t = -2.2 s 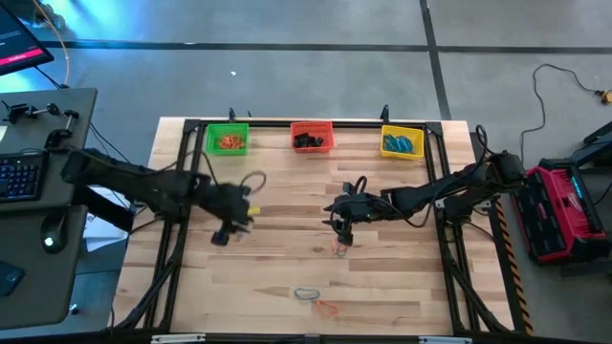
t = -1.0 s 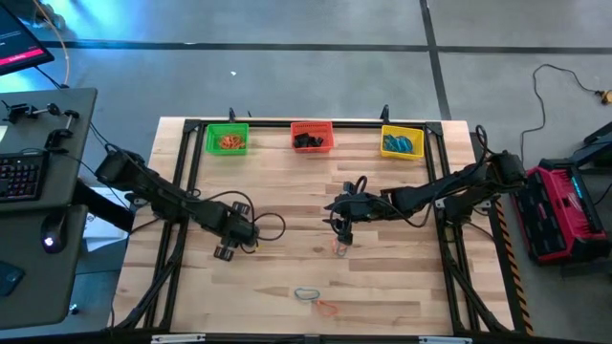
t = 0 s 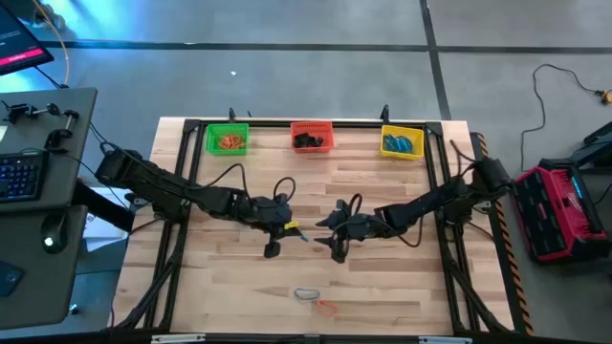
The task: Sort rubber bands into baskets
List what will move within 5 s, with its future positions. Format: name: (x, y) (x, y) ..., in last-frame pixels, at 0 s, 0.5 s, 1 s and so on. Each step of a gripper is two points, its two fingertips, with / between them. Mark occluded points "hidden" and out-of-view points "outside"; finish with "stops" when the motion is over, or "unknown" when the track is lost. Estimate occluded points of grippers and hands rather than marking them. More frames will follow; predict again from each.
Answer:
blue rubber band: (303, 237) (315, 232) (315, 230) hidden hidden hidden hidden hidden hidden (401, 143) (401, 143)
robot's left gripper: (299, 234)/(299, 234) (308, 228)/(308, 228) (309, 226)/(309, 228) (311, 212)/(310, 223) (306, 211)/(306, 222) (305, 210)/(305, 221) (305, 210)/(305, 221) (305, 210)/(305, 221) (305, 212)/(304, 224) (305, 216)/(304, 227) (304, 222)/(302, 234)
robot's right gripper: (315, 238)/(317, 226) (306, 236)/(308, 222) (307, 228)/(308, 227) (318, 214)/(318, 214) (364, 160)/(364, 160) (404, 141)/(404, 141) (409, 145)/(409, 145) (405, 146)/(412, 143) (396, 147)/(406, 142) (357, 203)/(360, 192) (340, 234)/(340, 222)

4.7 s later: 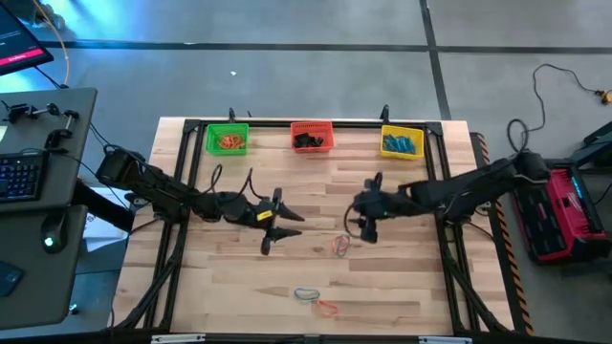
robot's right gripper: (349, 218)/(350, 206) (338, 240)/(338, 228) (332, 248)/(331, 236) (324, 242)/(324, 241) (330, 238)/(329, 235) (330, 246)/(329, 239) (325, 242)/(325, 241) (332, 246)/(329, 238) (332, 247)/(329, 238) (331, 251)/(328, 243) (328, 247)/(328, 246)

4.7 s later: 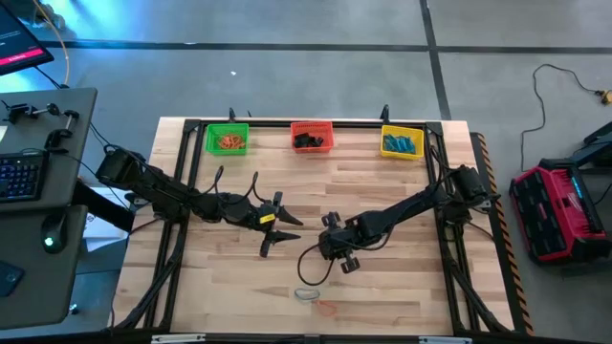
robot's left gripper: (303, 226)/(301, 237) (303, 226)/(301, 237) (303, 226)/(300, 238) (303, 227)/(300, 238) (303, 226)/(300, 238) (303, 224)/(302, 235) (302, 220)/(302, 230) (302, 220)/(303, 231) (303, 225)/(303, 226) (293, 210)/(293, 210) (247, 162)/(247, 162)
robot's right gripper: (330, 249)/(328, 244) (325, 245)/(324, 245) (332, 246)/(330, 242) (329, 249)/(326, 243) (322, 237)/(322, 237) (316, 218)/(316, 218) (307, 220)/(307, 220) (304, 221)/(304, 221) (303, 223)/(303, 222) (307, 224)/(310, 212) (316, 215)/(317, 213)

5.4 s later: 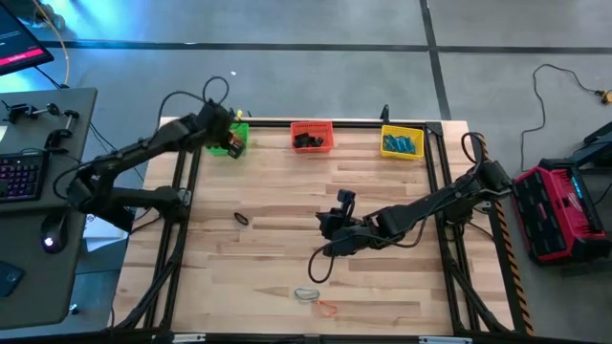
light blue rubber band: (307, 293) (307, 293) (307, 293) (307, 293) (307, 293) (307, 293) (307, 293) (307, 293) (307, 293) (306, 286) (308, 256)
robot's left gripper: (231, 136)/(231, 136) (230, 144)/(230, 144) (230, 142)/(234, 145) (235, 140)/(240, 145) (266, 188)/(266, 194) (285, 248)/(282, 255) (295, 266)/(292, 273) (304, 279)/(300, 288) (303, 282)/(299, 292) (304, 283)/(304, 284) (308, 241)/(308, 241)
robot's right gripper: (318, 214)/(318, 214) (318, 214)/(318, 214) (318, 214)/(318, 214) (318, 216)/(318, 216) (322, 219)/(322, 219) (318, 231)/(318, 231) (319, 234)/(319, 234) (319, 236)/(319, 236) (320, 236)/(320, 236) (321, 237)/(321, 237) (327, 232)/(327, 232)

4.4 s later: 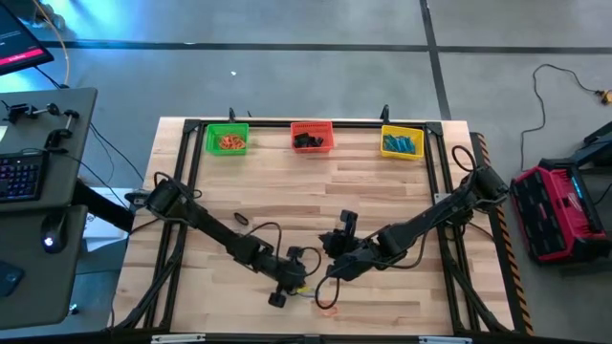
light blue rubber band: (305, 292) (308, 262) (310, 233) (313, 203) (314, 199) (314, 190) (312, 188) (312, 184) (312, 180) (310, 186) hidden
robot's left gripper: (305, 286)/(303, 289) (309, 251)/(309, 251) (304, 217)/(304, 217) (306, 202)/(306, 202) (309, 198)/(309, 199) (308, 188)/(308, 188) (307, 187)/(307, 187) (306, 180)/(306, 180) (307, 179)/(307, 179) (306, 182)/(306, 185) (306, 178)/(306, 187)
robot's right gripper: (320, 236)/(320, 236) (327, 235)/(327, 235) (324, 217)/(324, 217) (317, 205)/(318, 202) (312, 201)/(314, 189) (310, 185)/(311, 184) (315, 184)/(315, 183) (313, 195)/(315, 181) (307, 177)/(308, 170) (314, 181)/(314, 181) (357, 147)/(357, 147)

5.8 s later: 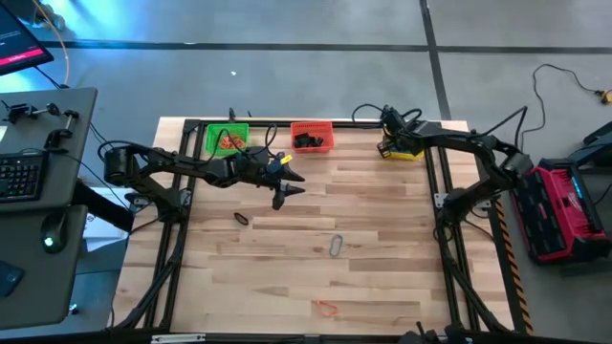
black rubber band: (241, 219) (241, 219) (241, 219) hidden hidden hidden hidden hidden hidden hidden (309, 140)
robot's left gripper: (305, 181)/(305, 190) (304, 182)/(304, 191) (300, 182)/(300, 192) (274, 189)/(273, 199) (254, 206)/(252, 217) (248, 209)/(244, 224) (243, 214)/(240, 223) (264, 198)/(264, 199) (294, 142)/(294, 142) (306, 132)/(306, 132) (307, 133)/(307, 134)
robot's right gripper: (400, 140)/(400, 140) (398, 143)/(405, 139) (387, 137)/(391, 135) (362, 146)/(362, 146) (349, 173)/(349, 173) (348, 181)/(348, 181) stops

